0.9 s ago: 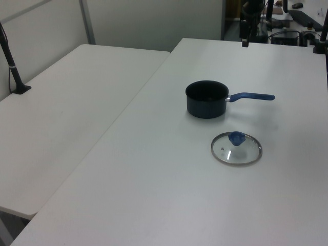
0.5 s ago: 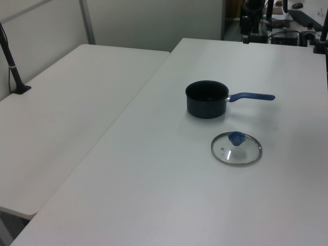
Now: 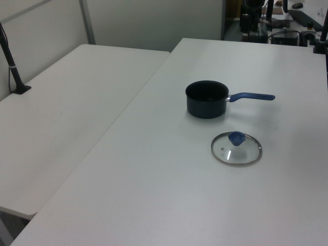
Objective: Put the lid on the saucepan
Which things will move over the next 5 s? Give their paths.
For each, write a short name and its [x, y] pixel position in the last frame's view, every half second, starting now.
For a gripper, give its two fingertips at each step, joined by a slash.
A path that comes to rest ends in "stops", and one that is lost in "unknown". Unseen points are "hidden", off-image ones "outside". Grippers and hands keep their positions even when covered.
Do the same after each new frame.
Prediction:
glass lid with blue knob: [236, 147] [236, 147] [236, 147] [236, 147] [236, 147] [236, 147] [237, 148] [238, 144] [235, 128] [224, 93] [221, 79]
gripper: [251, 33]/[243, 42] [246, 39]/[239, 49] [234, 64]/[230, 77] [233, 111]/[232, 127] [234, 129]/[233, 146] [230, 133]/[229, 149] [231, 135]/[230, 149] [231, 135]/[229, 146] [232, 121]/[231, 132] [222, 80]/[216, 89] [223, 68]/[215, 76]

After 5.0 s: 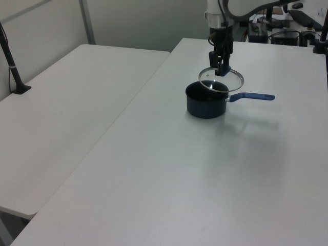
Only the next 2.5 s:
glass lid with blue knob: [221, 79] [212, 86] [209, 88] [207, 89] stops
gripper: [223, 68]/[215, 76] [213, 75]/[204, 82] [208, 77]/[200, 84] [209, 79]/[199, 86] [210, 75]/[197, 85] [232, 53]/[223, 63]

